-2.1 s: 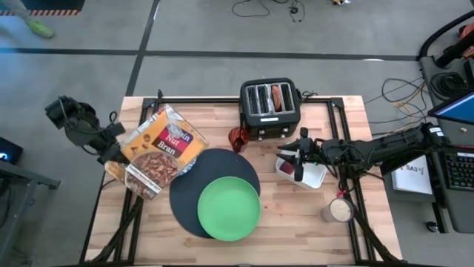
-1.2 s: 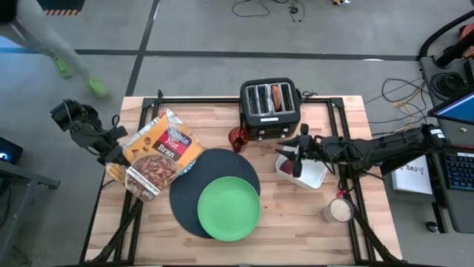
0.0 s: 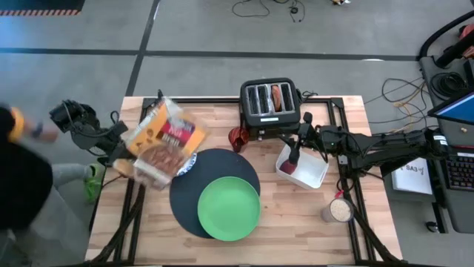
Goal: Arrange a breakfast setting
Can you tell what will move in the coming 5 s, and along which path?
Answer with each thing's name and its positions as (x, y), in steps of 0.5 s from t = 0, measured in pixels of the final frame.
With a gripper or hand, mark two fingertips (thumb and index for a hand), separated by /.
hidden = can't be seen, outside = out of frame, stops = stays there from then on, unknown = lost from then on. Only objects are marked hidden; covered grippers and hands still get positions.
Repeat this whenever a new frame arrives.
orange Raisin Nut Bran cereal box: (162, 144) (163, 101) (163, 95) (177, 117) (189, 140) (188, 136) (191, 138) (201, 147) (208, 151) (212, 153) (210, 155)
robot's left gripper: (137, 158)/(137, 158) (149, 119)/(149, 119) (156, 122)/(156, 122) (176, 146)/(176, 146) (183, 159)/(183, 159) (183, 157)/(183, 157) (186, 162)/(186, 162) (191, 167)/(191, 167) (192, 166)/(192, 166) (195, 172)/(195, 172) (196, 172)/(197, 175)
robot's right gripper: (276, 134)/(278, 129) (276, 132)/(278, 127) (270, 127)/(272, 122) (246, 120)/(248, 115) (228, 130)/(227, 124) (227, 125)/(226, 118) (240, 118)/(241, 117) (249, 131)/(249, 129) (248, 135)/(248, 126) stops

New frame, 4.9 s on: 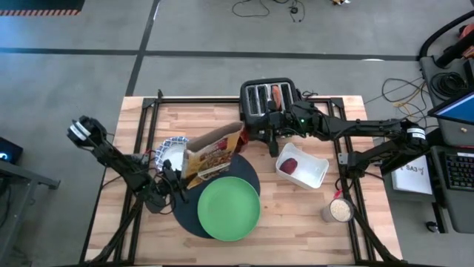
orange Raisin Nut Bran cereal box: (213, 154) (203, 158) (206, 156) (210, 154) (202, 148) (190, 141) (185, 139) (181, 136) (179, 133) (184, 137) (192, 143)
robot's left gripper: (196, 172)/(197, 174) (197, 174)/(200, 180) (199, 176)/(199, 176) (197, 172)/(197, 172) (194, 169)/(194, 169) (171, 162)/(171, 162) (164, 157)/(164, 157) (162, 155)/(162, 155) (151, 143)/(151, 143) (163, 168)/(163, 168) (172, 160)/(172, 160)

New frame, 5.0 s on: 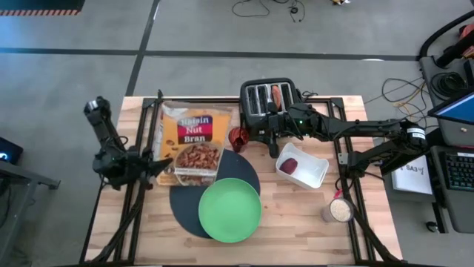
orange Raisin Nut Bran cereal box: (192, 143) (200, 143) (206, 152) (188, 163) (193, 152) (199, 142) (201, 138) (200, 139) (198, 147) (194, 148) (192, 148)
human hand: outside outside outside outside outside (77, 113)/(81, 118) (76, 70)/(78, 76) (50, 20)/(59, 24) outside outside outside
robot's left gripper: (172, 160)/(172, 160) (177, 161)/(177, 161) (183, 160)/(183, 160) (169, 167)/(169, 167) (170, 166)/(170, 166) (178, 155)/(178, 155) (178, 152)/(178, 152) (179, 153)/(179, 153) (179, 154)/(184, 160) (182, 157)/(186, 163) (183, 155)/(191, 164)
robot's right gripper: (249, 137)/(249, 126) (249, 137)/(249, 126) (251, 140)/(250, 130) (251, 140)/(251, 130) (251, 140)/(251, 130) (238, 142)/(238, 132) (220, 139)/(220, 127) (216, 134)/(216, 129) (216, 140)/(216, 140) stops

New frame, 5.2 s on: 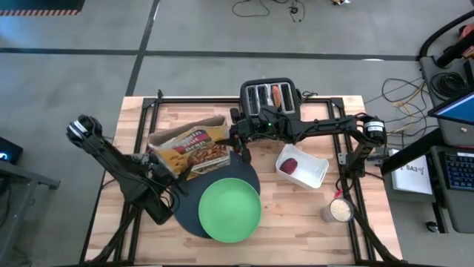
orange Raisin Nut Bran cereal box: (191, 148) (193, 150) (194, 143) (194, 137) (185, 142) (171, 156) (158, 168) (145, 176) (141, 177) (143, 175) (148, 169)
robot's left gripper: (185, 154)/(194, 163) (192, 161)/(192, 161) (193, 161)/(193, 161) (188, 155)/(188, 155) (176, 157)/(176, 157) (157, 172)/(157, 172) (143, 182)/(143, 182) (133, 187)/(133, 187) (130, 185)/(130, 185) (132, 184)/(132, 184) (135, 183)/(135, 183)
robot's right gripper: (215, 142)/(215, 142) (215, 142)/(215, 142) (216, 142)/(215, 136) (222, 140)/(220, 128) (232, 135)/(231, 124) (246, 132)/(246, 120) (250, 131)/(250, 119) (251, 137)/(251, 126) (253, 133)/(253, 122) (258, 115)/(260, 105) (258, 114)/(259, 103)

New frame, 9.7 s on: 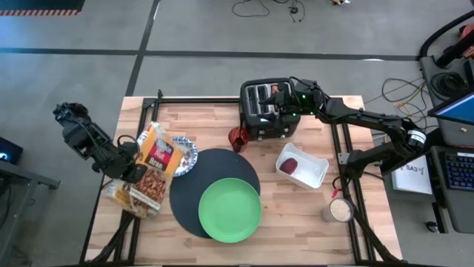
orange Raisin Nut Bran cereal box: (147, 171) (147, 171) (144, 175) (140, 179) (140, 179) (141, 178) (140, 178) (144, 174) (144, 171) (144, 171) (139, 177)

